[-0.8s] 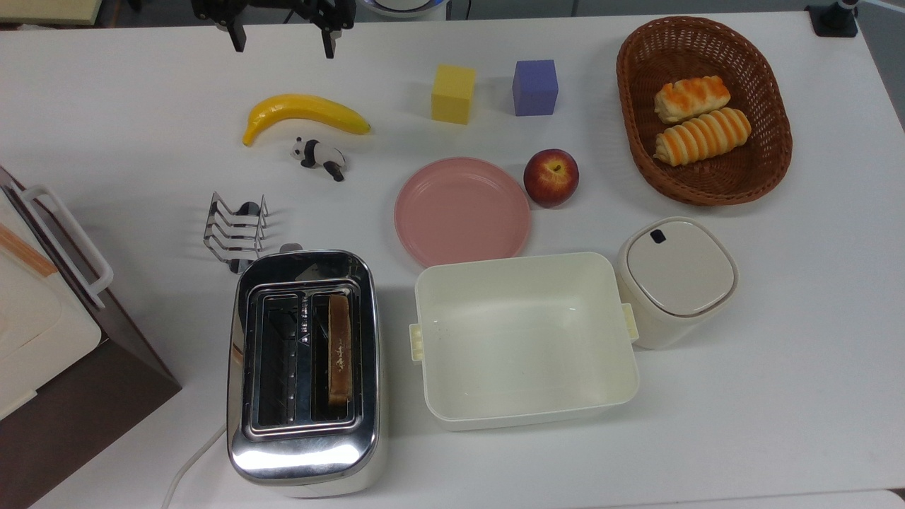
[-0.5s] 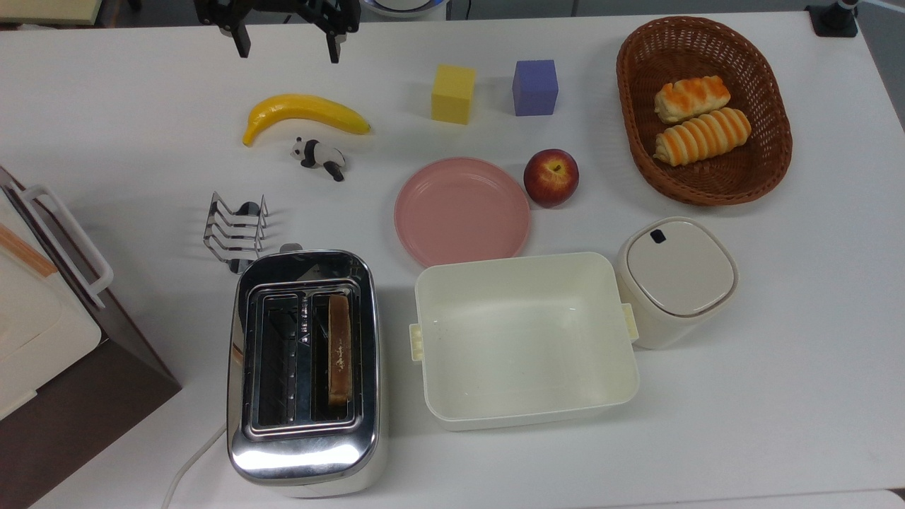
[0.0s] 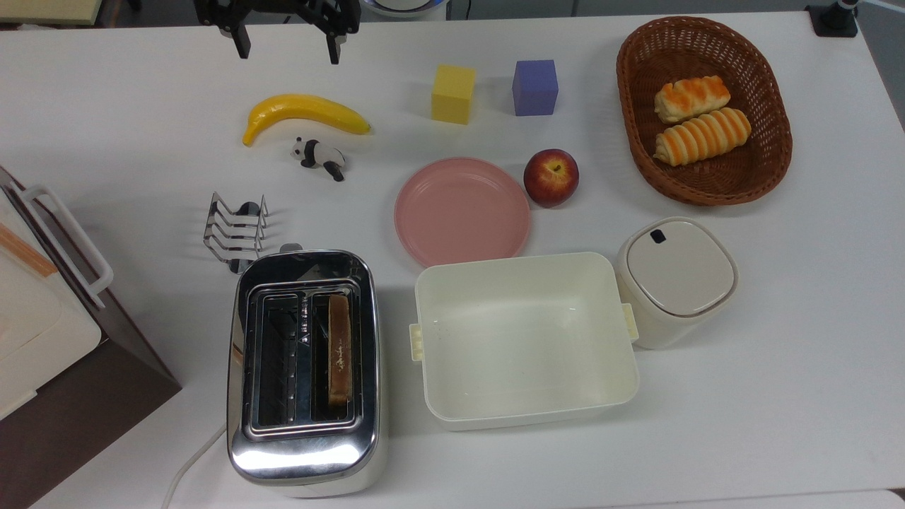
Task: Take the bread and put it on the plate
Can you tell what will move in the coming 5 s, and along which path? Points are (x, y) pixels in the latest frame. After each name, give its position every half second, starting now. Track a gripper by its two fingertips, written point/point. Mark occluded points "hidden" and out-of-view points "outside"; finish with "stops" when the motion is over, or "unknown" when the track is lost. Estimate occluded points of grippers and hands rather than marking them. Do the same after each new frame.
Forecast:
slice of brown bread: (341, 348) (341, 348) (341, 348) (341, 348) (341, 348) (341, 348) (341, 348) (340, 348) (332, 349) (317, 340) (295, 302)
gripper: (250, 54)/(332, 59) (242, 56)/(324, 63) (240, 89)/(324, 96) (231, 139)/(317, 146) (241, 214)/(331, 218) (294, 261)/(380, 258) (288, 304)/(373, 301) (294, 318)/(362, 315) (322, 323)/(333, 322) (306, 318)/(318, 317) (286, 265)/(298, 266)

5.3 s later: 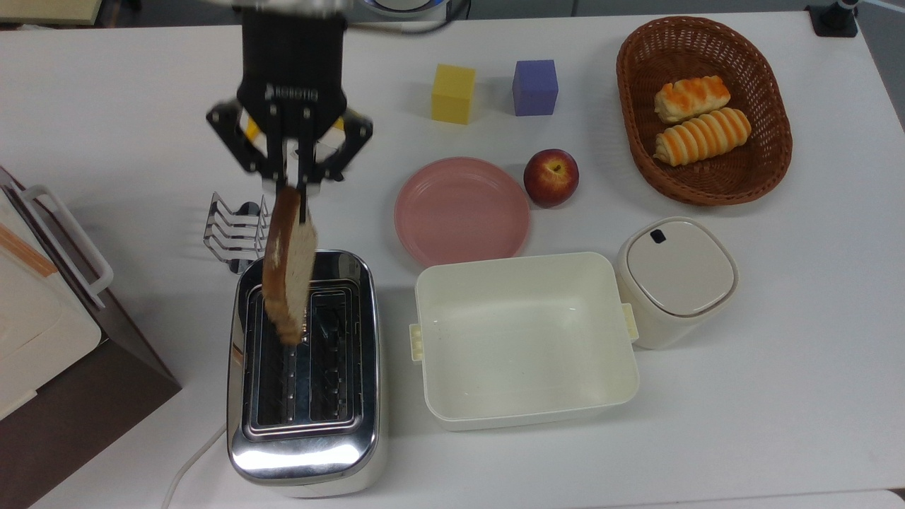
slice of brown bread: (290, 264) (340, 149) (403, 86) (435, 131) (433, 170) (432, 184) (438, 186) (449, 199) (464, 216) stops
gripper: (284, 222)/(297, 223) (331, 109)/(344, 110) (396, 50)/(407, 50) (433, 108)/(442, 108) (426, 152)/(435, 151) (426, 160)/(435, 159) (435, 161)/(443, 160) (410, 162)/(460, 157) (401, 160)/(467, 154) (309, 103)/(387, 111) (262, 23)/(347, 34)

